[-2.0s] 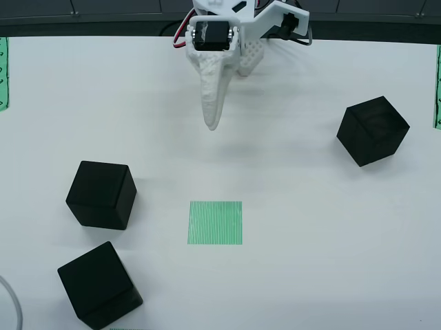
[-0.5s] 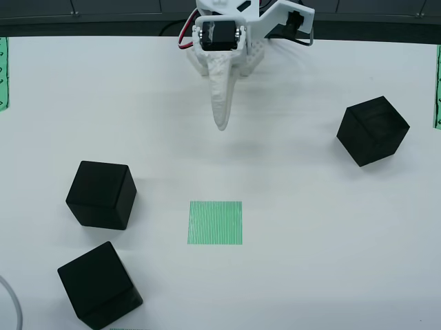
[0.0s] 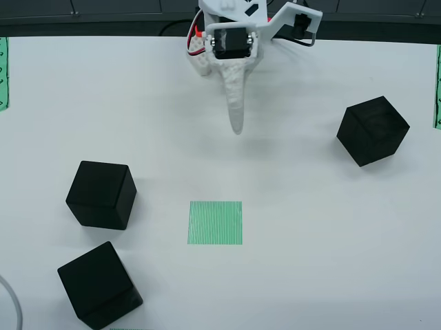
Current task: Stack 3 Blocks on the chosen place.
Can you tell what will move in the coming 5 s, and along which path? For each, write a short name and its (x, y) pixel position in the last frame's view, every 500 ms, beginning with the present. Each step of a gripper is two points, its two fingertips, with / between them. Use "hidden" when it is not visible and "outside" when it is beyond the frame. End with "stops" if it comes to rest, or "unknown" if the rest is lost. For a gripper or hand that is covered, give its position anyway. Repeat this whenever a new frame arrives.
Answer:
black cube: (373, 131) (373, 131) (373, 131) (373, 131) (373, 131) (373, 131) (375, 133) (364, 143) (306, 177) (239, 207) (221, 210)
white gripper: (238, 128)/(238, 133) (330, 75)/(336, 75) (337, 105)/(347, 113) (348, 93)/(385, 114) (352, 96)/(401, 126) (358, 108)/(405, 142) (358, 115)/(393, 151) (350, 121)/(377, 155) (299, 152)/(306, 192) (234, 181)/(232, 224) (218, 185)/(215, 229)

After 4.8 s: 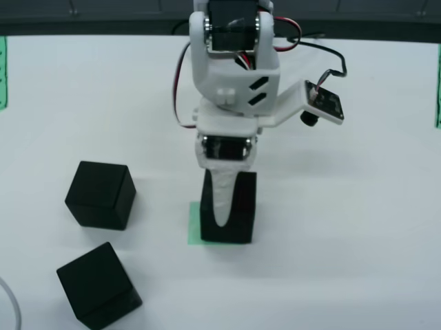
black cube: (228, 207) (212, 214) (213, 208) (213, 202) (214, 198) (214, 200) stops
black cube: (101, 195) (101, 195) (101, 195) (101, 195) (101, 195) (101, 195) (101, 195) (101, 195) (101, 194) (102, 189) (123, 166)
white gripper: (225, 181)/(221, 225) (208, 190)/(205, 234) (209, 184)/(207, 228) (209, 179)/(206, 234) (209, 176)/(205, 239) (171, 165)/(151, 221) (132, 154)/(96, 203) (113, 156)/(75, 204) (119, 170)/(93, 218) (116, 168)/(94, 208) (138, 143)/(123, 180)

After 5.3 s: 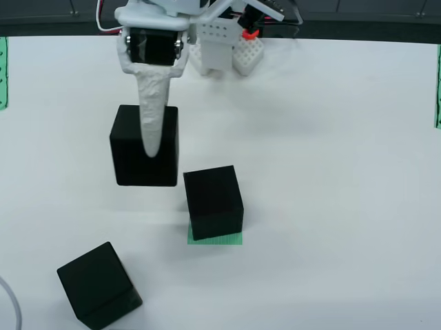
black cube: (145, 146) (205, 157) (209, 171) (210, 171) (210, 171) (212, 176) stops
white gripper: (160, 120)/(152, 156) (209, 130)/(218, 167) (214, 147)/(220, 186) (216, 147)/(222, 187) (216, 147)/(221, 187) (209, 143)/(215, 189) (158, 132)/(156, 175) (70, 169)/(72, 215) (75, 216)/(101, 265) (81, 242)/(109, 292) (82, 257)/(111, 304)

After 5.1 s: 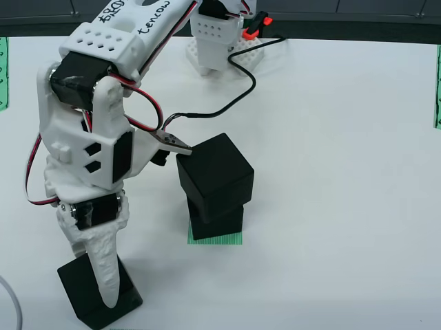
black cube: (215, 177) (218, 180) (222, 183) stops
black cube: (100, 286) (98, 286) (96, 285) (86, 272) (65, 242) (55, 225) (49, 198) (60, 166) (133, 148) (203, 115) (213, 115)
white gripper: (83, 260)/(111, 307) (81, 260)/(110, 305) (78, 259)/(108, 303) (69, 245)/(99, 288) (50, 213)/(76, 256) (40, 195)/(66, 237) (34, 166)/(62, 204) (40, 131)/(84, 160) (103, 114)/(179, 130) (165, 89)/(256, 97) (177, 97)/(263, 102)

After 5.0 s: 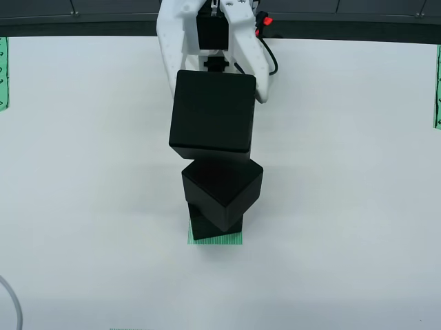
black cube: (213, 115) (215, 119) (212, 125) (207, 135) (210, 138) (211, 139) (211, 137) (211, 135) (212, 138) (210, 145) (214, 149)
white gripper: (177, 97)/(263, 102) (181, 105)/(261, 111) (179, 110)/(256, 117) (176, 120)/(251, 127) (179, 123)/(254, 131) (179, 124)/(254, 131) (179, 122)/(254, 130) (179, 120)/(254, 128) (178, 120)/(254, 128) (174, 117)/(251, 126) (171, 103)/(256, 111)

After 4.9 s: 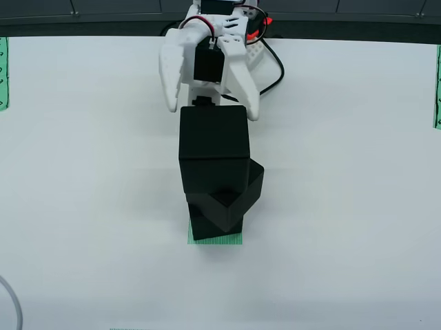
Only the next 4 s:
white gripper: (172, 111)/(254, 120) (166, 72)/(260, 78) (180, 47)/(224, 50) (193, 35)/(196, 37) (202, 78)/(202, 81) (210, 114)/(206, 118) (210, 120)/(208, 125) stops

